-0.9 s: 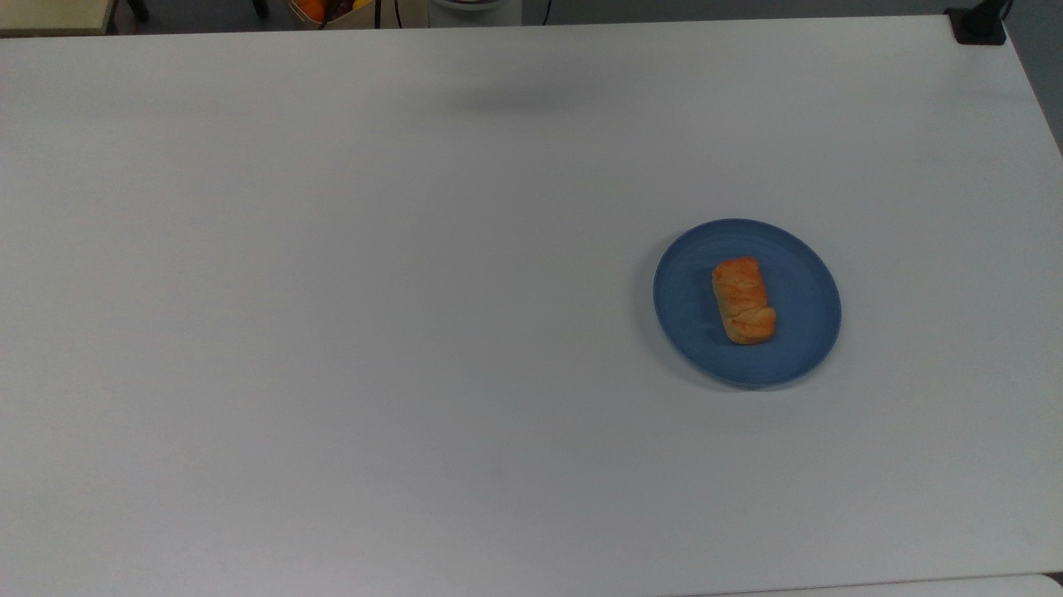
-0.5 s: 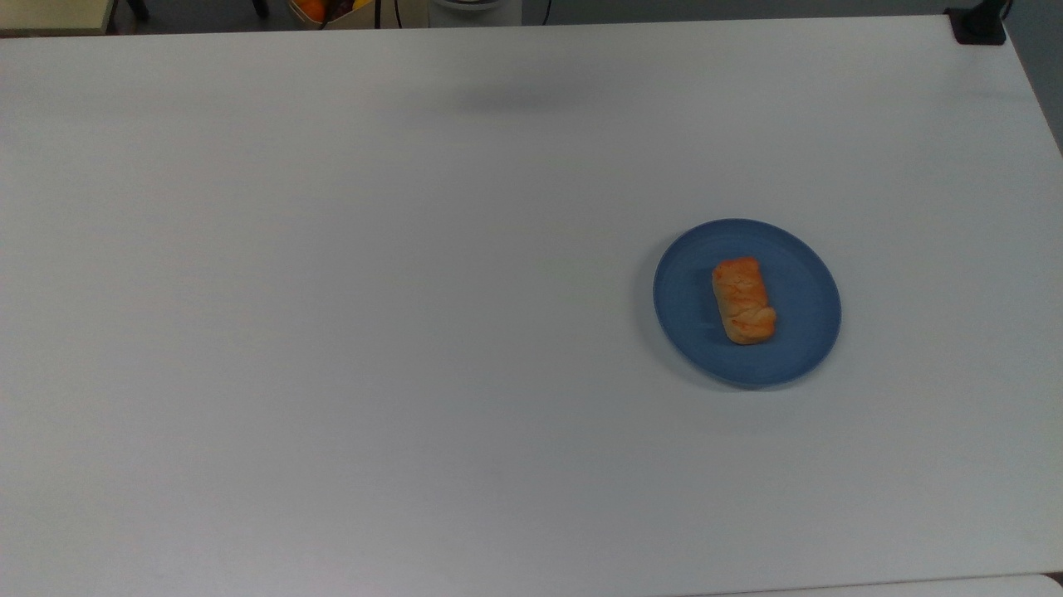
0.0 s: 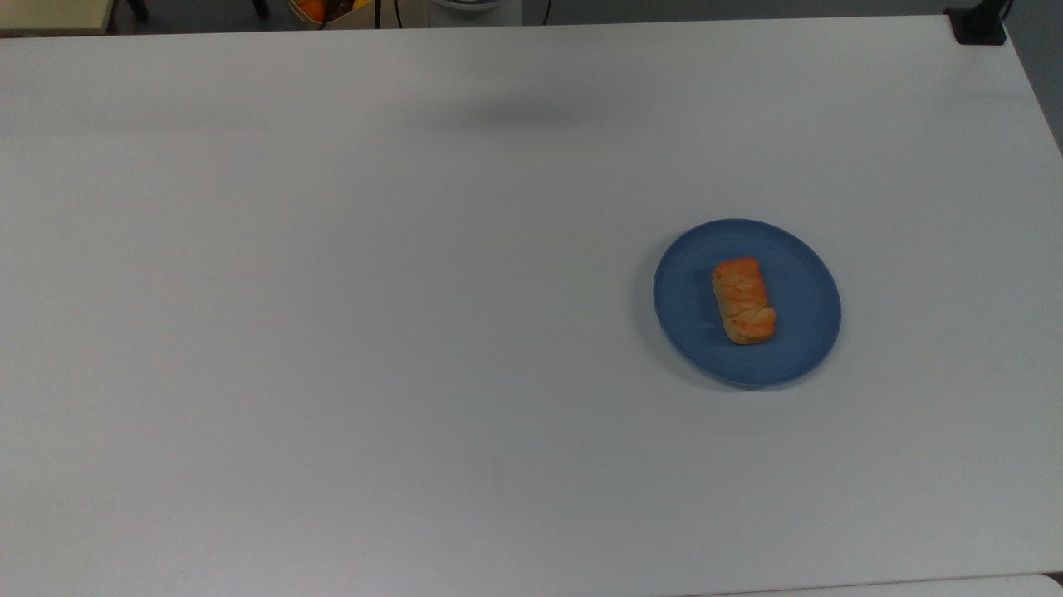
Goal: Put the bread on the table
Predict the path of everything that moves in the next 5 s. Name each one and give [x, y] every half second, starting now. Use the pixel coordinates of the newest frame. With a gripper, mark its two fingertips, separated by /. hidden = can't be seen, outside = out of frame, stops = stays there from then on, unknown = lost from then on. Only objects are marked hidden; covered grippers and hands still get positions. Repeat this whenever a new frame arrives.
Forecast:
golden bread roll: [744, 300] [744, 300] [744, 300] [744, 300] [744, 300] [744, 300] [744, 300] [740, 301] [745, 303] [751, 273] [669, 237]
gripper: outside [481, 53]/[572, 53] [629, 117]/[716, 112] [694, 191]/[774, 179] [695, 247]/[770, 240] [701, 289]/[773, 287] [704, 299]/[774, 297] [718, 304]/[758, 304] [737, 306]/[750, 305] [747, 278]/[761, 278] [701, 230]/[716, 230]

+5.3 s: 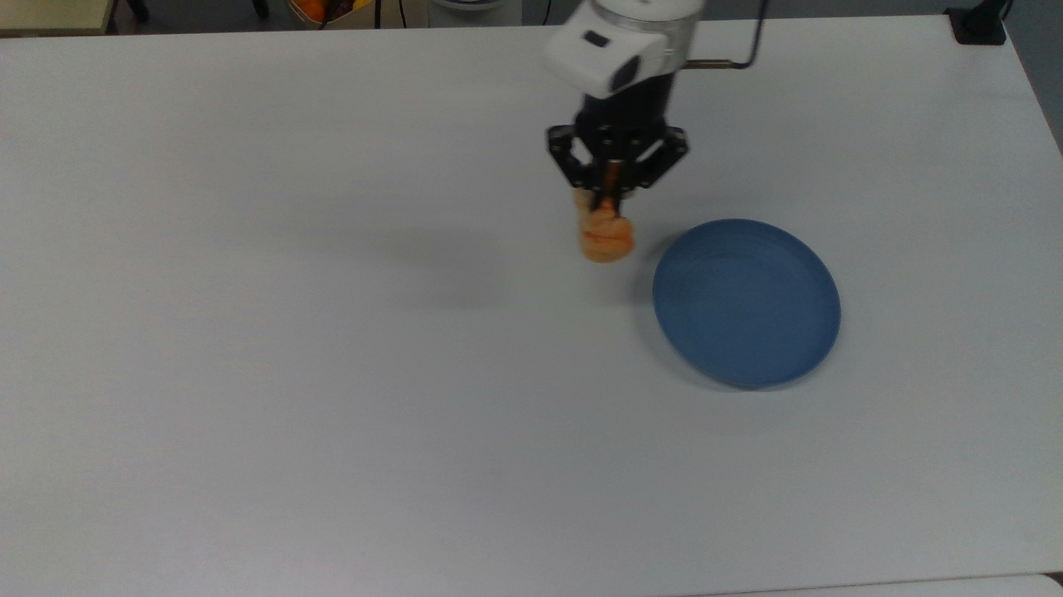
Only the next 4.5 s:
golden bread roll: [605, 214] [471, 169] [319, 120] [208, 101] [174, 121] [185, 142] stops
gripper: [600, 214]/[616, 214] [458, 171]/[473, 171] [312, 121]/[326, 122] [183, 86]/[197, 87] [161, 125]/[176, 126] [151, 140]/[202, 143] [130, 130]/[200, 133] [183, 132]/[261, 139] [358, 74]/[446, 76] outside

